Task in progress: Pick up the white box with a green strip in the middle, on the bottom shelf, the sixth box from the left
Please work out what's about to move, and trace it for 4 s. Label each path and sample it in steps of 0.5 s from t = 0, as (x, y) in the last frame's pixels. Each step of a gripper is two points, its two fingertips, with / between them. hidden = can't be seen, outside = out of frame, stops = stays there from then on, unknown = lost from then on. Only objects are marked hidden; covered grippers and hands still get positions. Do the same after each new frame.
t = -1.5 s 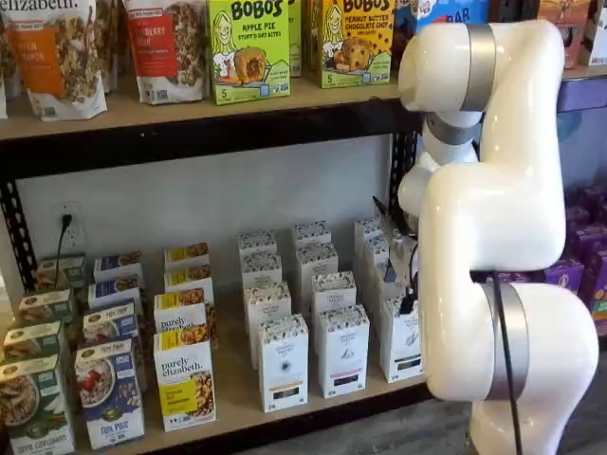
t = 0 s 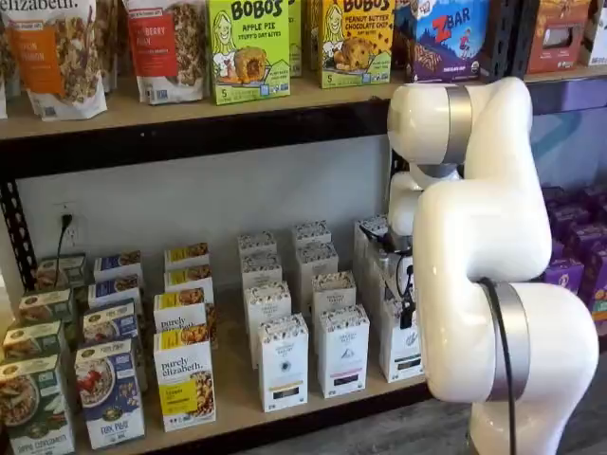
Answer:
white box with green strip: (404, 338) (404, 338) (404, 338) (404, 338) (405, 339) (405, 340) (404, 349) (404, 356) (402, 355)
robot gripper: (385, 309)/(425, 301) (385, 316)/(425, 308) (385, 318)/(425, 310) (386, 318)/(424, 310) (388, 318)/(423, 310) (388, 318)/(423, 311) (387, 327)/(423, 319) (386, 334)/(424, 326) (384, 332)/(423, 324)

